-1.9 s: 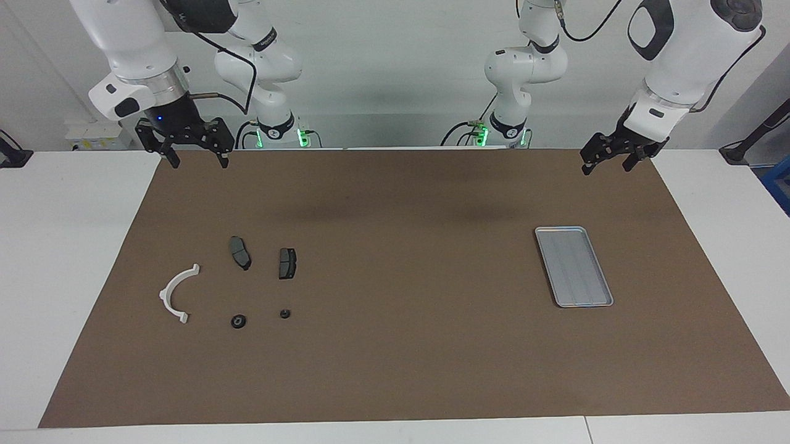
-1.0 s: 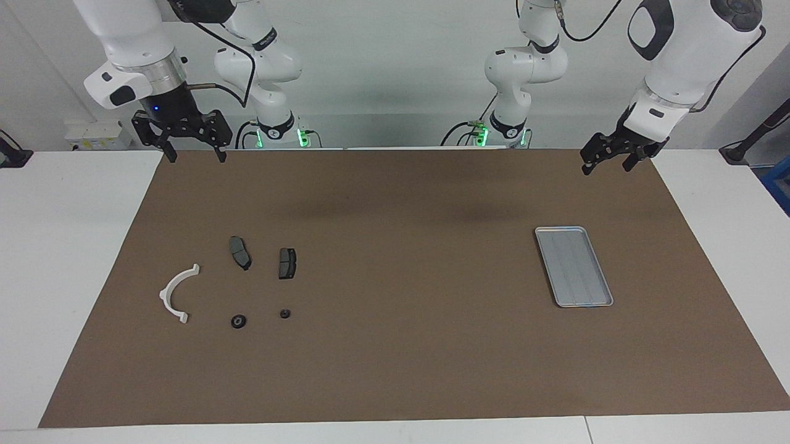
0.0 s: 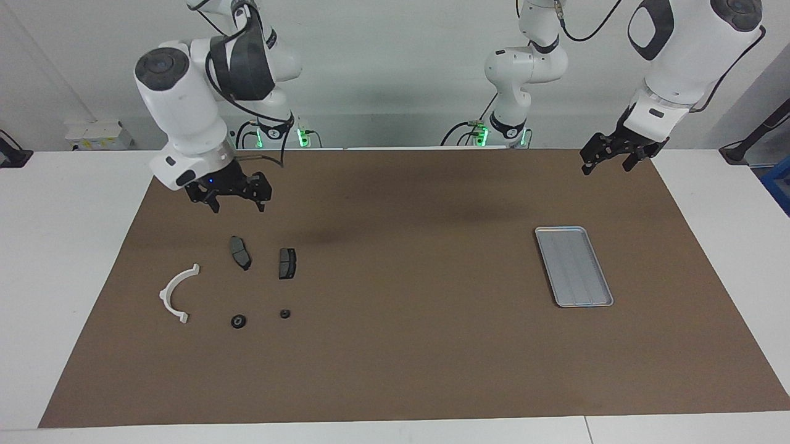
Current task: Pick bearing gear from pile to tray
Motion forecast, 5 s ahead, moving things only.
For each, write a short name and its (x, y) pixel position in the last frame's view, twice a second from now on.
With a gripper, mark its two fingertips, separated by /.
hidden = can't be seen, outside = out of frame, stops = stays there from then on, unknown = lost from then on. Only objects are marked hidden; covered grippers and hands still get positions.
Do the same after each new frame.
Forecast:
small black bearing gear: (285, 313) (285, 313) (285, 313) (285, 313) (285, 313) (285, 313) (285, 313) (285, 295) (323, 223) (404, 206) (431, 239)
robot's right gripper: (219, 211)/(261, 210) (247, 271)/(285, 273) (258, 303)/(293, 305) (263, 306)/(298, 311) (267, 308)/(297, 313) (273, 312)/(293, 315) (278, 314)/(287, 315) (267, 298)/(276, 299) (308, 215)/(319, 217) (401, 203)/(410, 207) (427, 238)/(435, 241)

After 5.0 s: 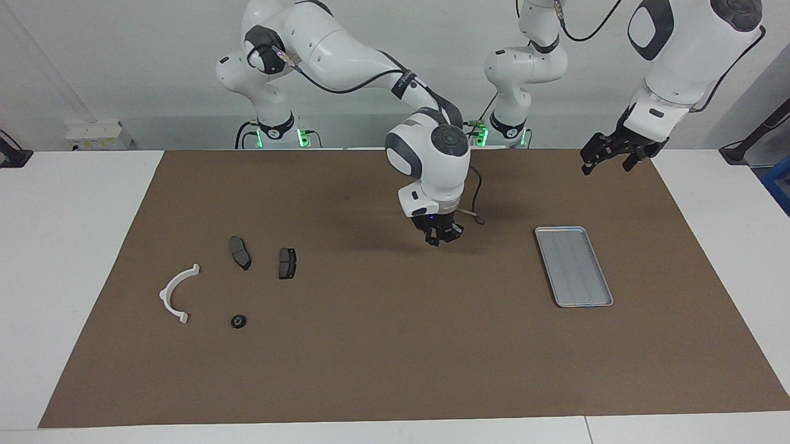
small black bearing gear: (433, 242) (432, 258) (429, 259) (428, 259) (428, 259) (428, 259) (428, 259) (428, 259) (427, 259) (476, 248) (545, 239)
large black bearing gear: (238, 322) (238, 322) (238, 322) (238, 322) (238, 322) (238, 322) (238, 322) (238, 322) (238, 322) (238, 322) (246, 302)
robot's left gripper: (588, 171)/(625, 167) (585, 171)/(623, 167) (585, 174)/(623, 171) (546, 204)/(581, 197) (457, 239)/(488, 226) (407, 259)/(434, 245) (412, 264)/(436, 251) (415, 265)/(437, 253) (423, 262)/(431, 258) (470, 252)/(477, 248) (549, 241)/(557, 240)
robot's right gripper: (429, 241)/(437, 244) (429, 259)/(436, 262) (425, 259)/(435, 263) (370, 248)/(404, 262) (229, 256)/(272, 261) (196, 289)/(235, 294) (207, 306)/(243, 311) (218, 315)/(253, 321) (221, 318)/(253, 323) (230, 323)/(243, 326) (231, 310)/(245, 312)

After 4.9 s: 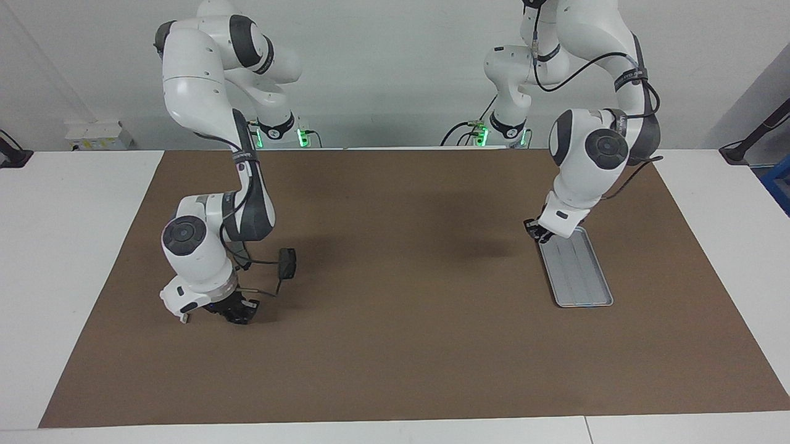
small black bearing gear: (538, 238) (567, 244) stops
large black bearing gear: (239, 318) (279, 244) (388, 208) (398, 225) (408, 242) (417, 257) (417, 257) (417, 257) (417, 257) (417, 257) (458, 257)
robot's left gripper: (538, 240)/(547, 238) (565, 244)/(573, 244) (561, 242)/(569, 242) (559, 242)/(568, 241) (551, 244)/(575, 242) (508, 243)/(535, 237) (438, 240)/(464, 229) (409, 265)/(435, 252) (407, 264)/(432, 251) (412, 261)/(423, 255) (451, 261)/(461, 255)
robot's right gripper: (231, 318)/(244, 321) (269, 239)/(285, 241) (387, 210)/(400, 215) (411, 244)/(422, 249) (412, 257)/(423, 262) (388, 249)/(417, 264) (272, 266)/(312, 274) (219, 277)/(261, 279) (200, 275)/(245, 272) (181, 229)/(228, 228) (170, 175)/(217, 175)

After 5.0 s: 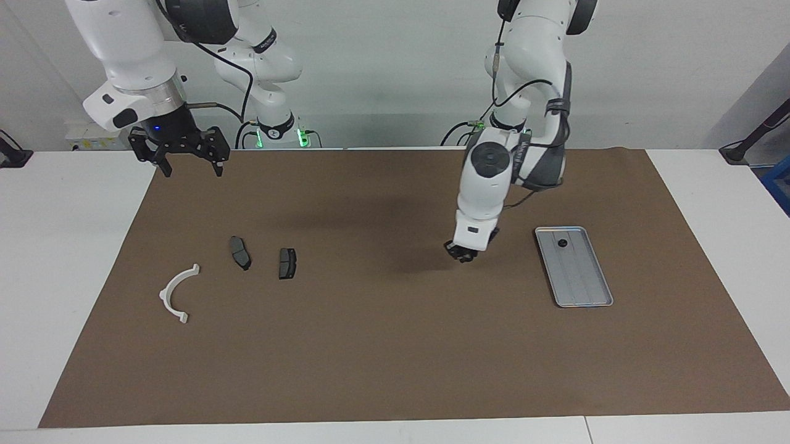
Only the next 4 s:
large black bearing gear: (463, 257) (568, 260) (574, 274) stops
robot's left gripper: (463, 260)/(473, 255) (566, 262)/(579, 260) (571, 276)/(582, 275) (570, 276)/(581, 274) (567, 263)/(599, 259) (578, 210)/(613, 206) (587, 183)/(623, 179) (592, 180)/(629, 176) (597, 180)/(635, 175)

